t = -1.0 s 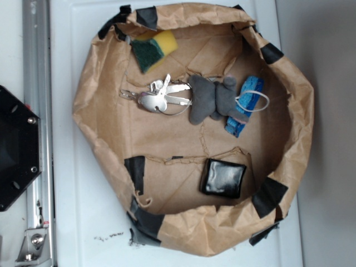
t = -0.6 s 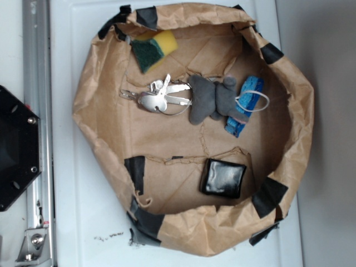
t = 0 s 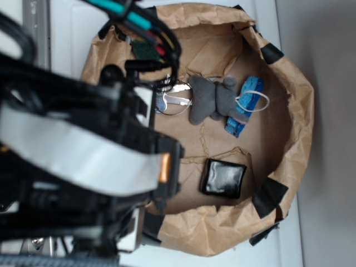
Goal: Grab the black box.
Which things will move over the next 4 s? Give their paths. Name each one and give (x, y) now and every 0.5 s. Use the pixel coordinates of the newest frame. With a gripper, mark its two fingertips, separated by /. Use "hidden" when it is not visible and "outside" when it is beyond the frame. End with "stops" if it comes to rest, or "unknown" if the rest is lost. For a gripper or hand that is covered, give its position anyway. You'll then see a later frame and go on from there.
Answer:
robot gripper: (147, 107)/(135, 221) (188, 96)/(173, 194) (218, 90)/(205, 171) (229, 96)/(218, 162) (230, 113)/(219, 170) (230, 130)/(221, 179) (231, 148)/(223, 189) (221, 128)/(212, 167) (205, 85)/(192, 126)

